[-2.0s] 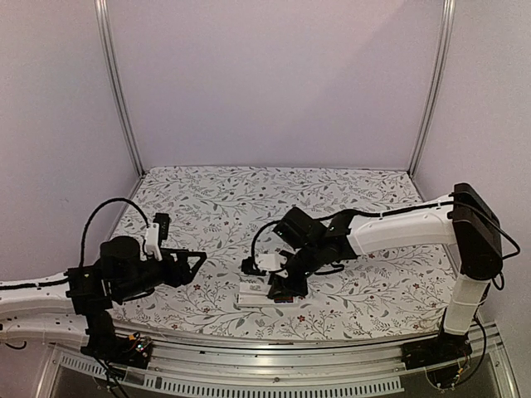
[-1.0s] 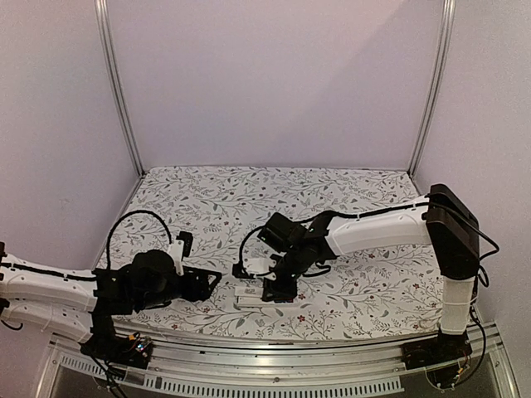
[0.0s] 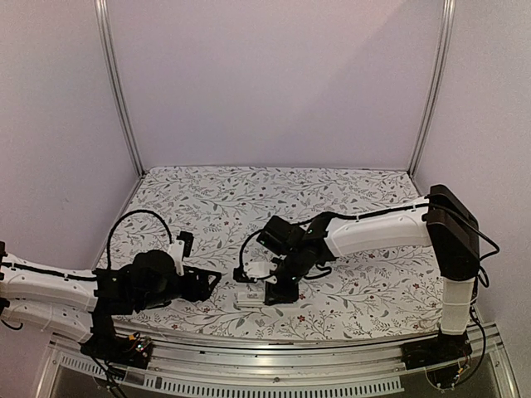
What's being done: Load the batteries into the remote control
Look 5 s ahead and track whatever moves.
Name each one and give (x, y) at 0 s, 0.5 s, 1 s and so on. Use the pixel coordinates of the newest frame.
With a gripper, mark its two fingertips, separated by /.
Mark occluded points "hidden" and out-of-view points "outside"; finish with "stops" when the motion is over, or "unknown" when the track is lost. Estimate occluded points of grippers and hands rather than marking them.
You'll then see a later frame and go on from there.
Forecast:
robot's left gripper: (199, 271)/(220, 276) (199, 271)/(220, 276) (206, 281)/(223, 288) (214, 295)/(224, 301) (226, 295)/(234, 301) (230, 296)/(238, 303) (231, 297)/(238, 304) (231, 297)/(238, 304) (233, 299)/(239, 306) stops
robot's right gripper: (267, 305)/(267, 294) (265, 304)/(265, 291) (265, 283)/(271, 268) (300, 294)/(311, 292) (295, 294)/(304, 293) (294, 298)/(301, 297) (292, 297)/(298, 297) (288, 296)/(297, 297) (282, 297)/(298, 296) (282, 286)/(303, 283) (314, 274)/(314, 274)

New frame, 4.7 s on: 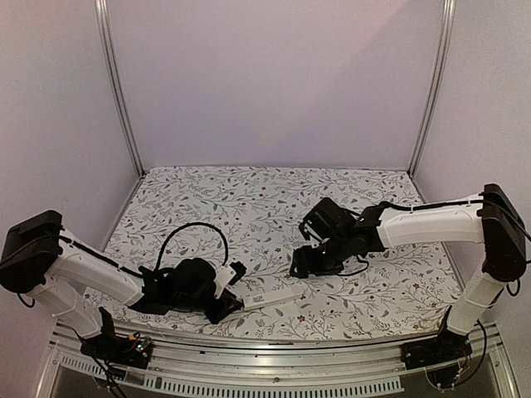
robot's left gripper: (235, 299)/(241, 305) (235, 299)/(241, 305) (236, 299)/(241, 305) (235, 300)/(240, 306) (232, 295)/(238, 300) (245, 291)/(250, 298) (245, 294)/(250, 300) (244, 293)/(250, 300) (217, 263)/(227, 272) (209, 265)/(221, 274) (210, 267)/(221, 276)
robot's right gripper: (291, 274)/(311, 272) (316, 284)/(316, 284) (302, 290)/(302, 290) (300, 290)/(300, 290) (314, 279)/(314, 279) (286, 277)/(286, 277) (285, 288)/(286, 288) (290, 299)/(291, 299) (265, 304)/(266, 271) (264, 315)/(251, 283) (263, 308)/(256, 291)

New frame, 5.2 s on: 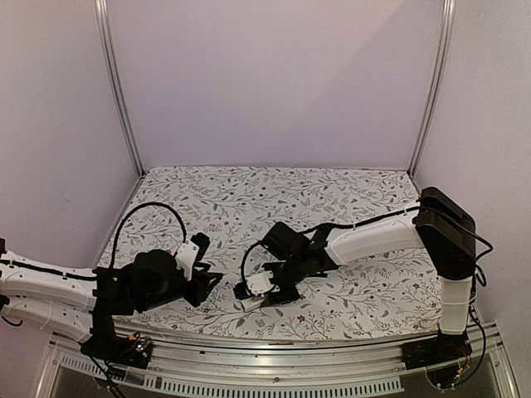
white remote control: (269, 297) (270, 286) (272, 275) (270, 267) (270, 264) (270, 264) (268, 262) (263, 255) (259, 247) stops
white battery cover: (270, 295) (271, 284) (274, 272) (273, 264) (273, 262) (274, 261) (271, 260) (266, 253) (261, 246) stops
robot's left gripper: (210, 267)/(221, 276) (210, 266)/(221, 275) (212, 262)/(227, 281) (228, 259)/(242, 287) (244, 251)/(253, 273) (248, 257)/(253, 269) (249, 259)/(254, 270) (239, 251)/(245, 262) stops
robot's right gripper: (263, 306)/(258, 293) (264, 297)/(261, 287) (265, 281)/(263, 271) (263, 270)/(261, 258) (264, 270)/(261, 258) (264, 270)/(261, 258) (265, 276)/(260, 245) (264, 224)/(274, 191) (315, 215)/(315, 215) (292, 234)/(292, 234) (274, 239)/(274, 239)

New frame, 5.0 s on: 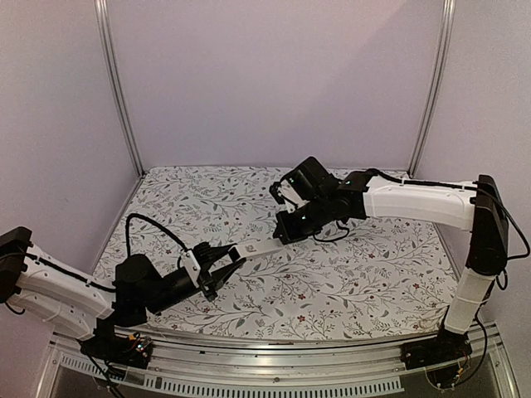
white remote control: (259, 248) (256, 248) (244, 234) (242, 225) (242, 225) (243, 223) (250, 219) (279, 254) (291, 279) (298, 281) (303, 278)
white battery cover: (261, 247) (258, 246) (246, 232) (244, 223) hidden hidden hidden hidden hidden hidden hidden
robot's left gripper: (238, 248)/(244, 259) (237, 247)/(244, 257) (225, 230)/(234, 236) (223, 221)/(232, 224) (222, 221)/(232, 224) (222, 220)/(232, 224) (207, 210)/(241, 222) (182, 200)/(219, 210) (177, 203)/(214, 212) stops
robot's right gripper: (273, 239)/(273, 239) (275, 238)/(284, 236) (283, 226)/(301, 210) (244, 240)/(252, 201) (237, 238)/(241, 214) (239, 228)/(241, 218) (246, 226)/(249, 217) (277, 249)/(281, 248) (287, 276)/(292, 277) (294, 277)/(302, 279) (291, 264)/(313, 266)

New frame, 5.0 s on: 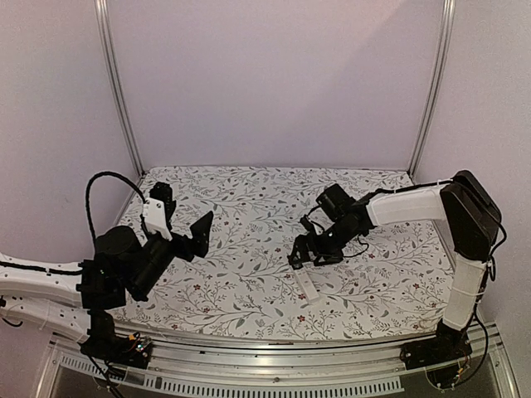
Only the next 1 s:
robot's left gripper: (176, 204)/(212, 214) (142, 195)/(176, 193) (116, 203)/(145, 195)
robot's right gripper: (291, 263)/(315, 264) (368, 183)/(393, 191) (414, 190)/(437, 202)

